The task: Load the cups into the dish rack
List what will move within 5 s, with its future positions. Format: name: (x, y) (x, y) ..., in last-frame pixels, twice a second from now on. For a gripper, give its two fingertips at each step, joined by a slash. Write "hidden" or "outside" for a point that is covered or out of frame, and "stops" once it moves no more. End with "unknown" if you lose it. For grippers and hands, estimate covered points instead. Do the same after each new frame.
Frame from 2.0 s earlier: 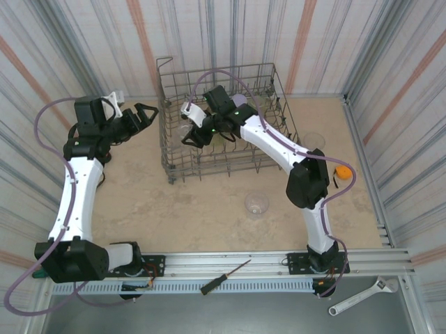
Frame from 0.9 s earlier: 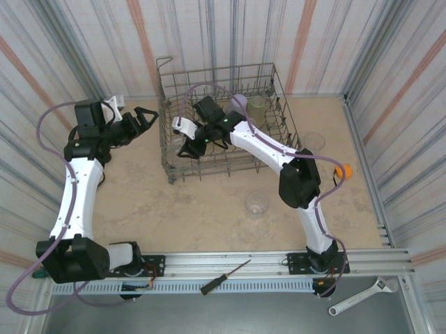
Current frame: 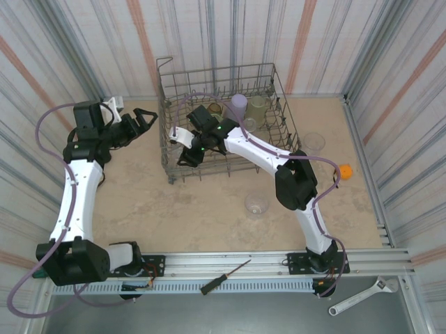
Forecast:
robot's left gripper: (141, 128)/(156, 116) (141, 129)/(156, 117) (140, 128)/(155, 117) (139, 130)/(158, 121) (166, 139)/(189, 136) (192, 150)/(217, 153) (217, 170)/(239, 177) (234, 185)/(251, 192) (240, 196)/(253, 202) (246, 196)/(254, 200) (250, 197)/(250, 197)
robot's right gripper: (179, 164)/(183, 149) (177, 164)/(184, 145) (181, 161)/(191, 139) (198, 154)/(213, 135) (217, 147)/(237, 132) (245, 148)/(268, 139) (267, 152)/(291, 147) (273, 155)/(296, 152) stops

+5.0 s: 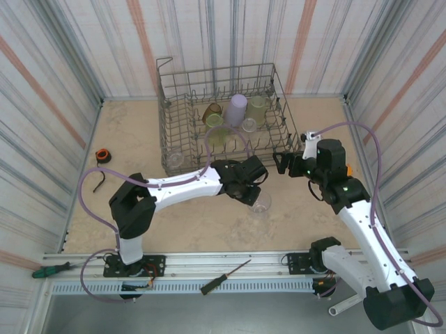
clear plastic cup: (259, 202) (262, 197) (266, 186) (265, 169) (257, 147) (245, 130) (231, 116) (219, 104) (218, 96) (218, 90) (220, 88)
robot's left gripper: (250, 197)/(250, 197) (251, 192)/(252, 192) (255, 180)/(256, 180) (256, 163)/(256, 163) (248, 145)/(249, 146) (230, 125)/(230, 125) (218, 110)/(219, 110) (204, 107)/(205, 106) (204, 101)/(205, 100) (205, 93)/(205, 92) (207, 94)/(207, 94)
robot's right gripper: (274, 155)/(298, 153) (276, 154)/(299, 154) (284, 150)/(306, 152) (290, 146)/(311, 149) (287, 142)/(307, 146) (282, 131)/(299, 136) (268, 117)/(283, 122) (256, 106)/(267, 111) (250, 98)/(256, 103) (238, 93)/(239, 98) (232, 89)/(230, 93)

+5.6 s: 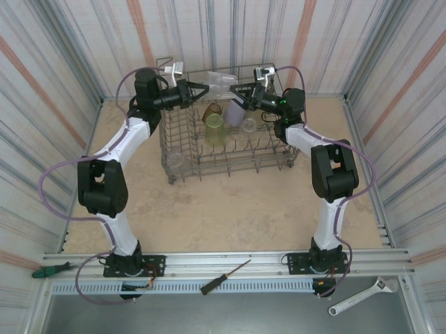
clear plastic cup: (222, 86) (221, 86) (220, 88) (217, 92) (209, 100) (195, 111) (186, 119) (182, 128) (178, 136) (177, 139) (175, 143)
robot's left gripper: (209, 89)/(209, 89) (209, 90)/(210, 90) (209, 94)/(210, 92) (195, 96)/(200, 88) (172, 97)/(181, 87) (149, 103)/(161, 92) (139, 116)/(153, 103) (140, 121)/(153, 108) (139, 122)/(152, 109) (139, 125)/(152, 112) (140, 127)/(153, 114)
robot's right gripper: (230, 88)/(228, 93) (228, 85)/(224, 90) (226, 86)/(223, 90) (225, 88)/(223, 91) (213, 100)/(217, 100) (198, 111)/(205, 105) (187, 122)/(196, 112) (181, 133)/(190, 120) (179, 139)/(187, 126) (178, 143)/(185, 129) (177, 148)/(183, 134)

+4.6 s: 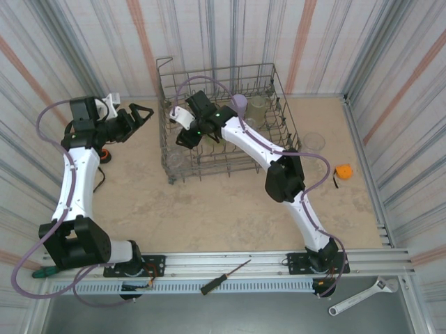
robot's left gripper: (139, 125)/(152, 112) (140, 127)/(153, 114) (140, 126)/(153, 113) (139, 125)/(152, 112) (139, 129)/(152, 117) (139, 132)/(152, 120) (138, 135)/(152, 123) (138, 135)/(152, 123) (139, 138)/(152, 126) stops
robot's right gripper: (178, 143)/(185, 129) (177, 149)/(183, 134) (173, 149)/(183, 128) (177, 130)/(191, 109) (205, 108)/(227, 92) (246, 95)/(273, 89) (290, 102)/(316, 106) (303, 114)/(326, 122) (305, 126)/(319, 132) (302, 133)/(313, 137) (303, 134)/(307, 136)

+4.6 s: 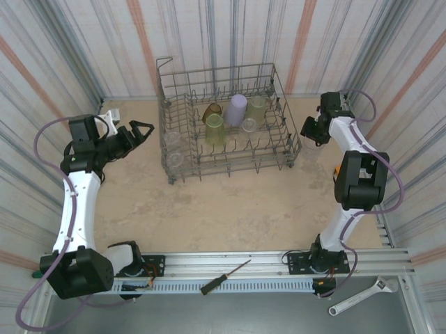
clear plastic cup: (312, 145) (311, 145) (312, 141) (308, 126) (305, 112) (290, 100) (260, 92) (235, 92) (225, 92) (222, 93) (220, 94)
robot's left gripper: (139, 140)/(153, 128) (138, 140)/(152, 128) (138, 141)/(152, 128) (138, 137)/(152, 125) (143, 130)/(157, 118) (157, 124)/(171, 114) (168, 111)/(182, 101) (182, 107)/(195, 96) (190, 101)/(200, 89) (198, 99)/(206, 85) (202, 100)/(209, 85)
robot's right gripper: (302, 132)/(312, 137) (303, 135)/(307, 136) (308, 133)/(308, 133) (313, 119)/(313, 119) (312, 103)/(313, 103) (294, 87)/(294, 88) (267, 85)/(267, 85) (244, 86)/(244, 86) (236, 89)/(236, 89) (232, 88)/(232, 88) (230, 89)/(230, 89)

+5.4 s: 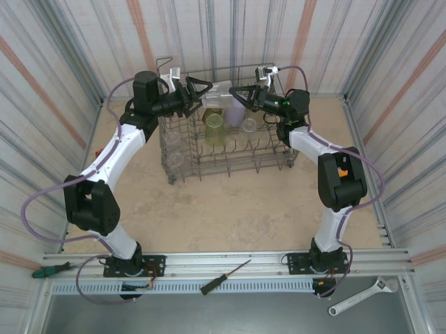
clear plastic cup: (217, 95) (217, 93) (218, 95) (207, 94) (194, 95) (185, 101) (181, 113) (179, 117) (178, 120) (178, 123) (177, 127)
robot's left gripper: (204, 101)/(211, 86) (208, 96)/(213, 86) (210, 98)/(215, 88) (192, 96)/(202, 88) (179, 91)/(193, 87) (171, 96)/(188, 96) (173, 105)/(190, 109) (170, 103)/(186, 110) (172, 108)/(187, 115) (170, 108)/(185, 116) (169, 116)/(184, 122)
robot's right gripper: (230, 90)/(230, 90) (229, 88)/(229, 88) (230, 86)/(229, 88) (244, 88)/(242, 92) (247, 100)/(249, 104) (254, 119)/(259, 124) (259, 121)/(264, 126) (261, 122)/(267, 127) stops

